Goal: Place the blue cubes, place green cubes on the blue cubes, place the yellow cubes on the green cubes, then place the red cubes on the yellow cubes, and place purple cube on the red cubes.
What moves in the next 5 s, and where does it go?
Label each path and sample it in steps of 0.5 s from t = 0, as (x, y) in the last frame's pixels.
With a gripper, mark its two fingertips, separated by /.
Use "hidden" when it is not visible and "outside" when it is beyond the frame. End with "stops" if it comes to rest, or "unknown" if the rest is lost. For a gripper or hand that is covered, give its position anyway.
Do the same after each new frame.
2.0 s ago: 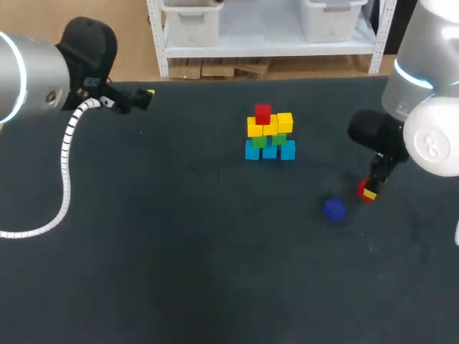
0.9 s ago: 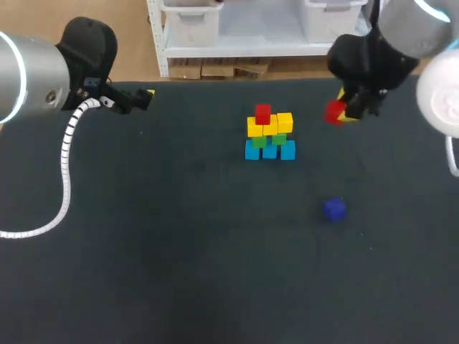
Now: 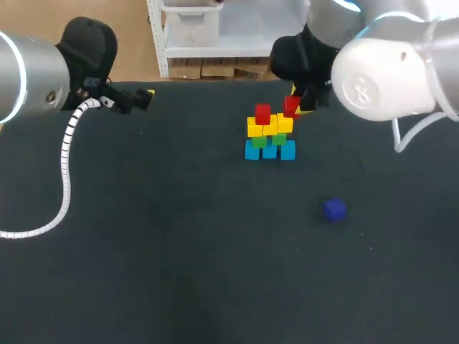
red cube: (292, 107) (283, 105) (281, 107) (280, 108) (279, 110) stops
robot's right gripper: (300, 111)/(297, 98) (291, 109)/(288, 97) (289, 109)/(285, 99) (288, 110)/(285, 100) (286, 112)/(283, 102) (286, 114)/(283, 104) (288, 119)/(281, 98) (286, 114)/(282, 103) (285, 113)/(282, 103) (285, 115)/(280, 101) (295, 115)/(287, 85)

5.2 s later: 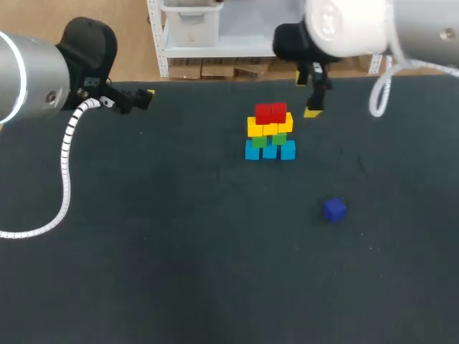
purple cube: (334, 209) (334, 209) (334, 209) (334, 209) (334, 207) (339, 179) (339, 131) (321, 101) (297, 93) (284, 94) (278, 97)
robot's right gripper: (310, 115)/(302, 85) (336, 162)/(323, 132) (339, 212)/(325, 178) (346, 224)/(329, 189) (340, 215)/(330, 194) (341, 198)/(337, 186) (341, 135)/(340, 123) (322, 105)/(320, 93) (297, 99)/(294, 87) (282, 102)/(278, 92) (277, 107)/(273, 97)

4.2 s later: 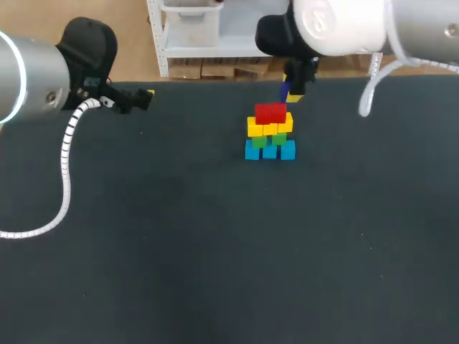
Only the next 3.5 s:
purple cube: (288, 92) (282, 95) (276, 98) (271, 100) stops
robot's right gripper: (291, 100)/(289, 89) (277, 104)/(274, 94) (276, 107)/(273, 98) (274, 105)/(271, 95) (273, 106)/(270, 96) (273, 106)/(270, 95) (274, 106)/(268, 86) (285, 93)/(279, 65)

